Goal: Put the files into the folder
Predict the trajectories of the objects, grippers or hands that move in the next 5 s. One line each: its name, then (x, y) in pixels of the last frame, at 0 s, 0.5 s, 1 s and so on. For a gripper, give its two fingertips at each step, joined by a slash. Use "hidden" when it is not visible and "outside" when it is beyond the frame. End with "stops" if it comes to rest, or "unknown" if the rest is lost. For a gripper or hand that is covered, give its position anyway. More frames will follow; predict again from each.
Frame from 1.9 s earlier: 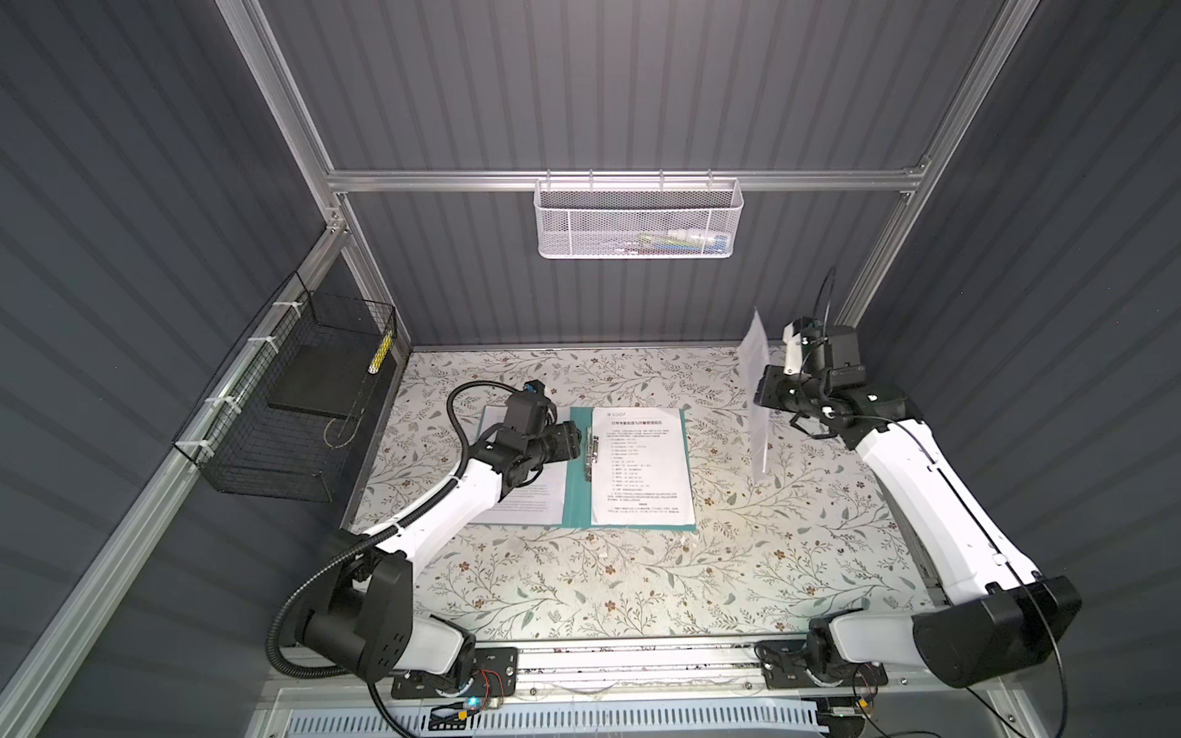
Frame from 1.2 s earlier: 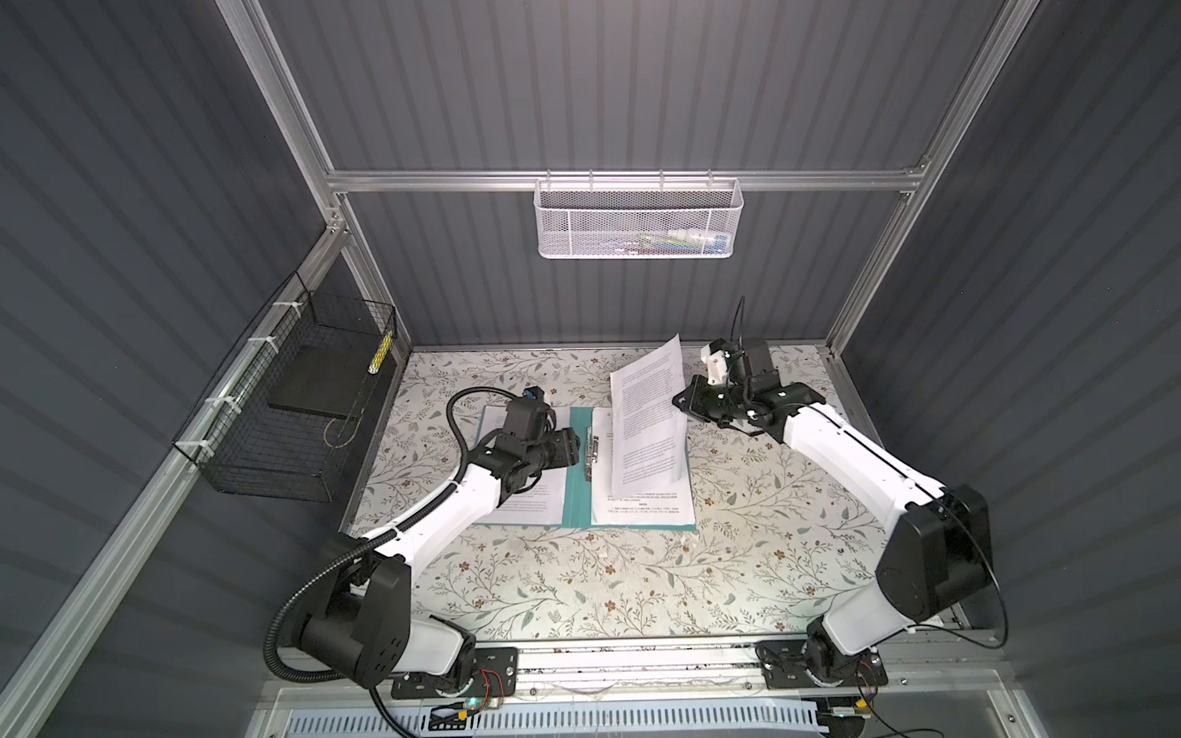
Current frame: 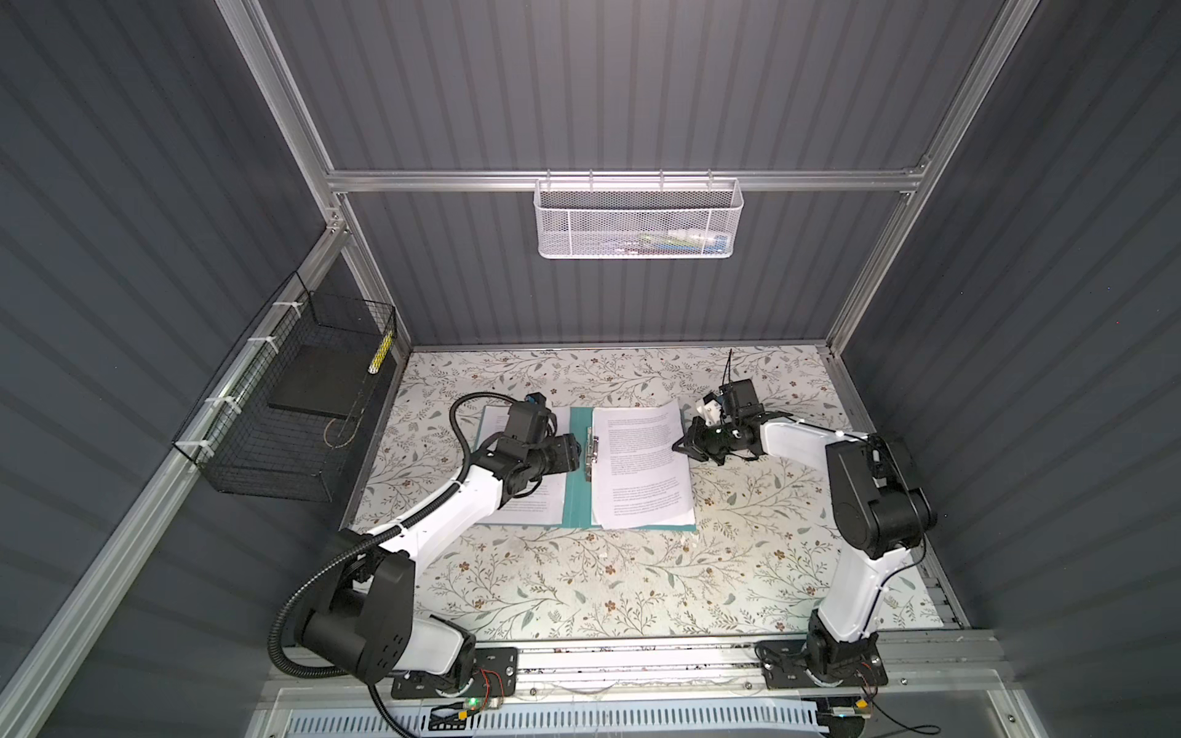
right gripper: (672, 445)/(672, 448) (670, 445)/(670, 448) (668, 446)/(668, 450) (676, 443)/(679, 450) (684, 446)/(689, 455) (689, 469)/(690, 479) (687, 474)/(687, 482) (684, 464)/(686, 471) (682, 468)/(684, 475) stops

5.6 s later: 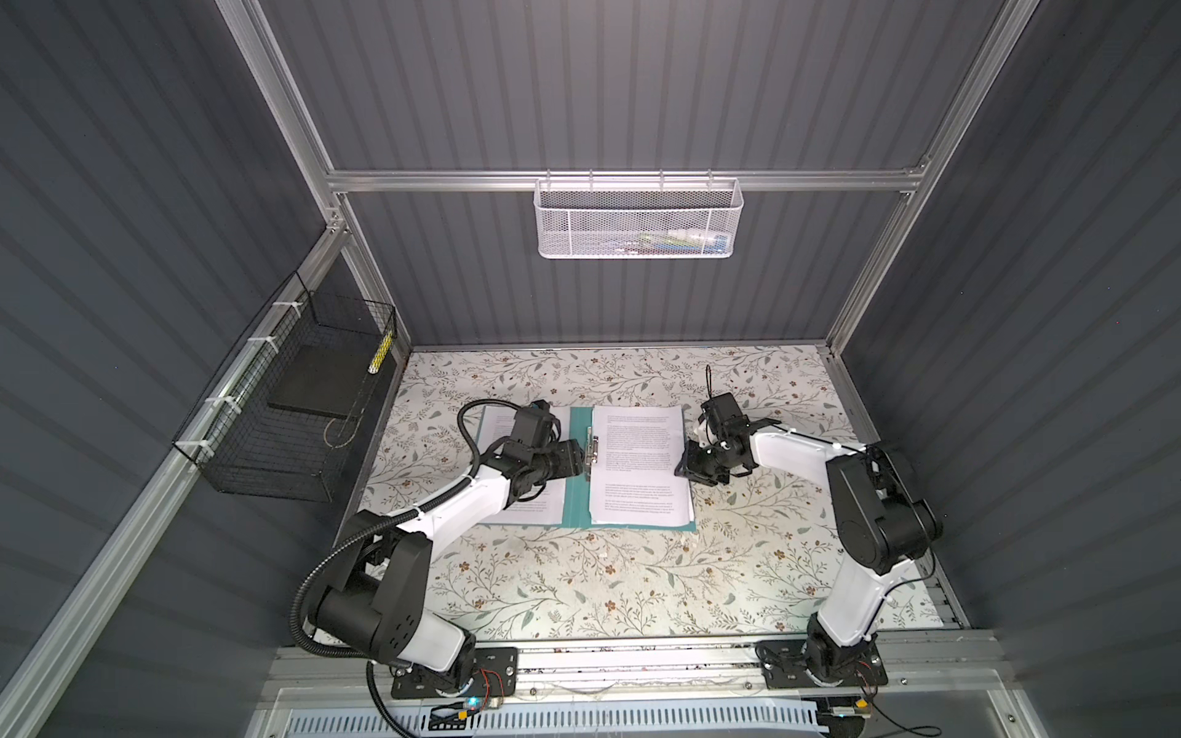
left gripper: (585, 452)/(585, 459) (585, 452)/(585, 459) (589, 448)/(589, 455) (598, 426)/(598, 432) (604, 421)/(604, 426) (605, 421)/(605, 426) (605, 423)/(605, 428) (603, 434)/(603, 439) (589, 438)/(589, 444) (574, 443)/(574, 448) (568, 467)/(568, 472)
right gripper: (674, 470)/(675, 476) (674, 469)/(674, 474) (676, 460)/(678, 465) (668, 424)/(670, 430) (664, 429)/(666, 434) (664, 432)/(664, 438) (662, 435)/(664, 441) (662, 443)/(662, 448) (637, 441)/(641, 449) (611, 439)/(620, 450) (599, 447)/(609, 458)

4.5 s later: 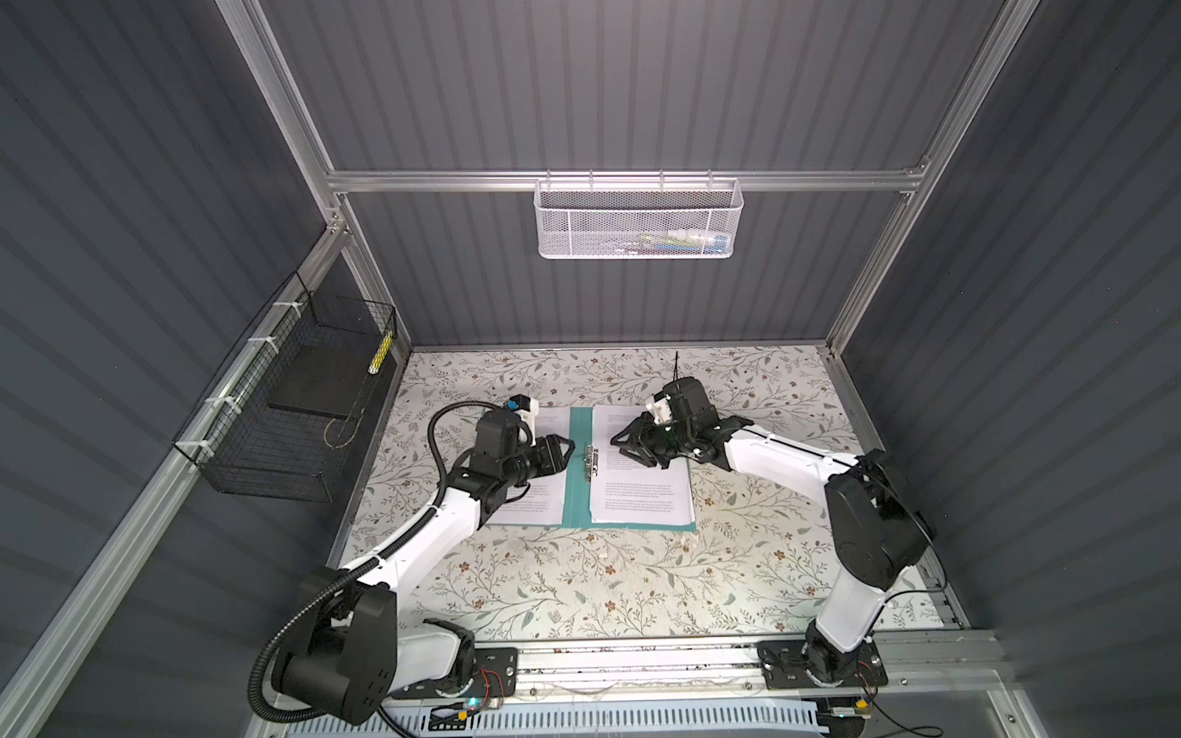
left gripper: (574, 443)/(574, 448) (568, 467)/(568, 472) (563, 490)/(563, 496) stops
right gripper: (611, 439)/(620, 450) (599, 447)/(609, 458) (588, 454)/(597, 466) (582, 455)/(591, 467) (580, 452)/(589, 464) (579, 453)/(589, 464) (579, 455)/(588, 465) (580, 459)/(586, 466) (583, 465)/(587, 470) (587, 470)/(591, 475) (589, 473)/(593, 477)

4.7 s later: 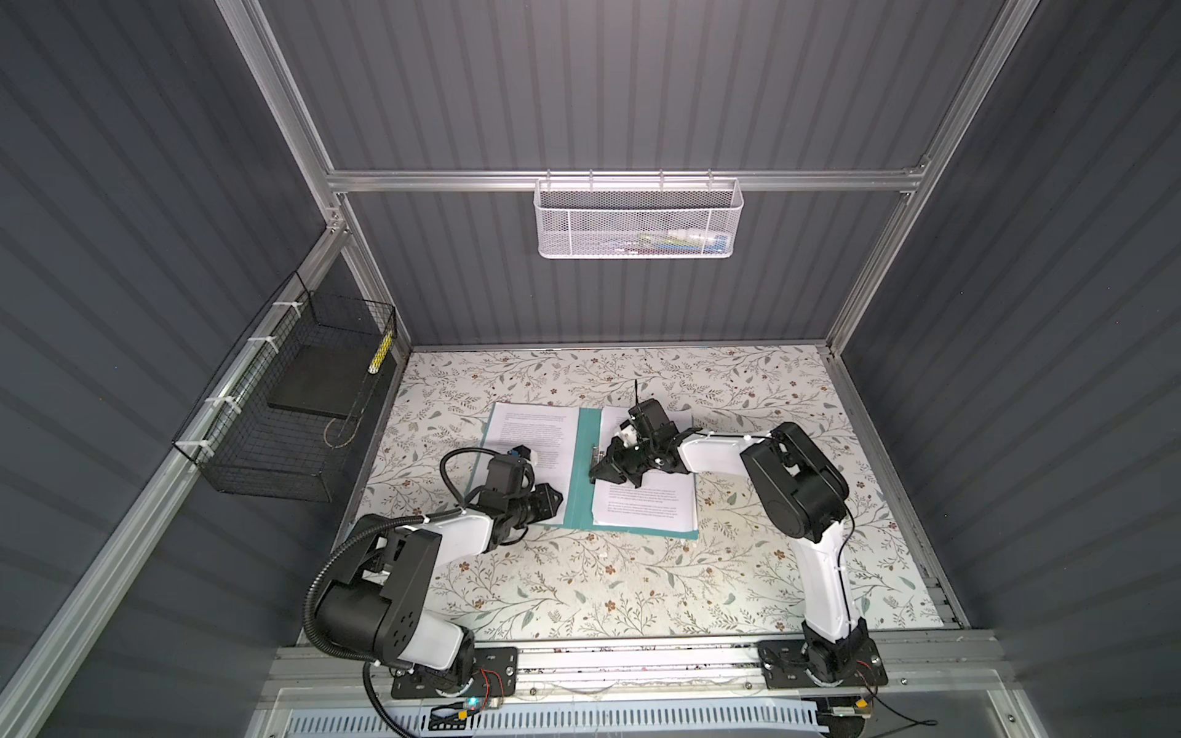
printed white paper sheet: (646, 469) (646, 469) (646, 469) (644, 466) (647, 473) (661, 485) (665, 483) (668, 478) stops
teal folder with metal clip: (587, 469) (587, 469) (587, 469) (585, 468) (588, 470) (602, 473) (605, 472) stops
right gripper: (589, 472)/(592, 476) (590, 473)/(593, 478) (590, 474)/(593, 480) (587, 473)/(591, 479) (589, 475)/(593, 481) (599, 477)/(604, 483) (605, 469)/(611, 475) (609, 457)/(617, 462) (608, 449)/(615, 455) (606, 442)/(613, 446) (660, 449)/(668, 453)

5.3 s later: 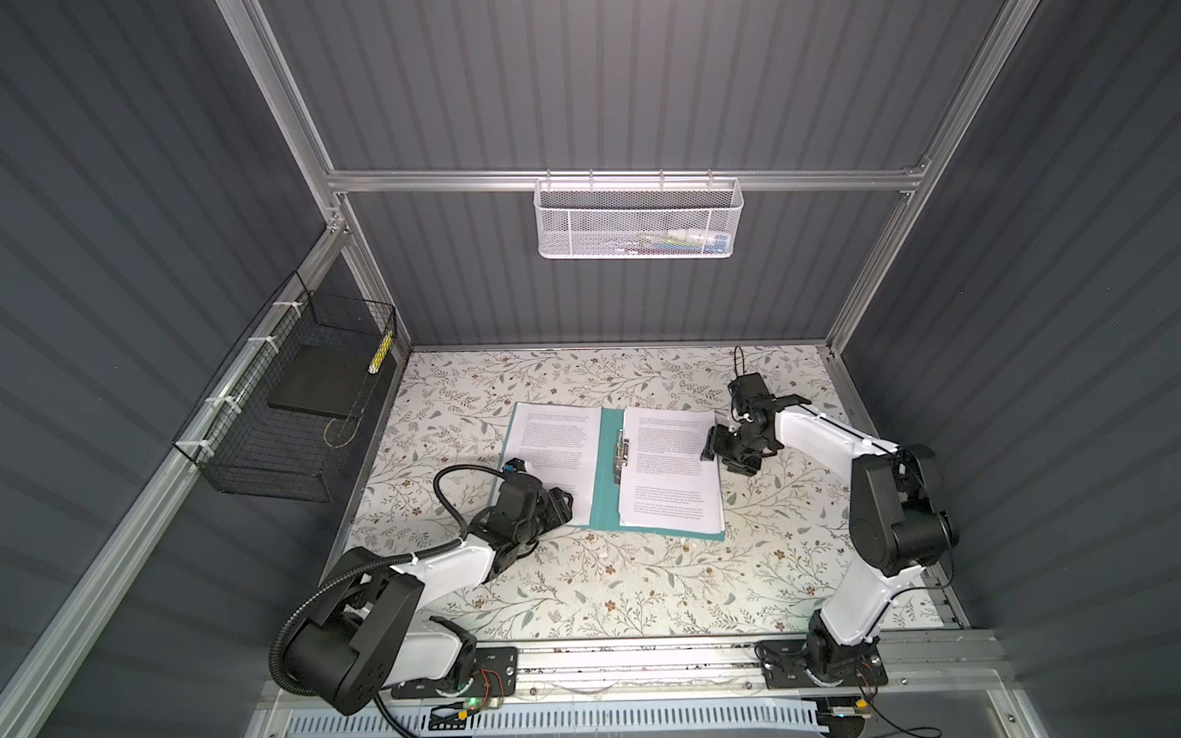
printed white paper sheet: (670, 470) (668, 468) (661, 456) stops
left gripper: (572, 494)/(572, 500) (571, 492)/(572, 498) (572, 490)/(574, 496) (576, 480)/(578, 486) (594, 435)/(596, 441) (613, 417)/(613, 423) (616, 413)/(616, 419) (620, 415)/(620, 421) (622, 418)/(622, 423) stops
right gripper: (701, 456)/(709, 459) (695, 455)/(700, 458) (683, 434)/(689, 438) (674, 413)/(683, 418) (629, 402)/(648, 413) (642, 406)/(662, 417) (646, 408)/(664, 419) (651, 408)/(670, 421) (651, 409)/(670, 422) (653, 413)/(671, 426) (653, 419)/(672, 433)

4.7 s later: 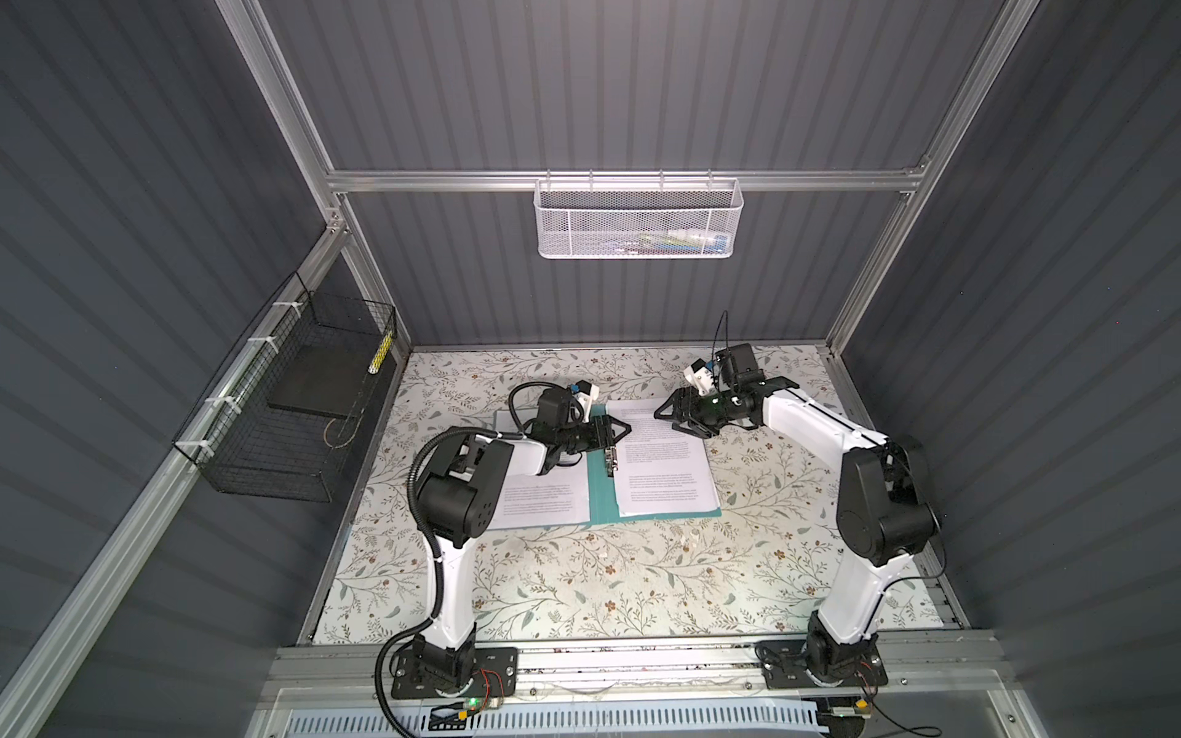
left gripper: (631, 426)/(631, 432) (623, 422)/(623, 427) (611, 432)/(611, 438) (597, 454)/(597, 460) (594, 458)/(594, 464) (593, 460)/(593, 465) (592, 461)/(592, 466) (585, 469)/(586, 474) (575, 483)/(577, 489) stops
right gripper: (653, 415)/(672, 428) (652, 422)/(673, 436) (660, 428)/(683, 438) (672, 428)/(696, 431) (669, 422)/(693, 425) (668, 419)/(692, 423) (669, 419)/(693, 423) (650, 423)/(669, 428) (613, 438)/(625, 446) (601, 453)/(612, 462) (599, 453)/(610, 462)

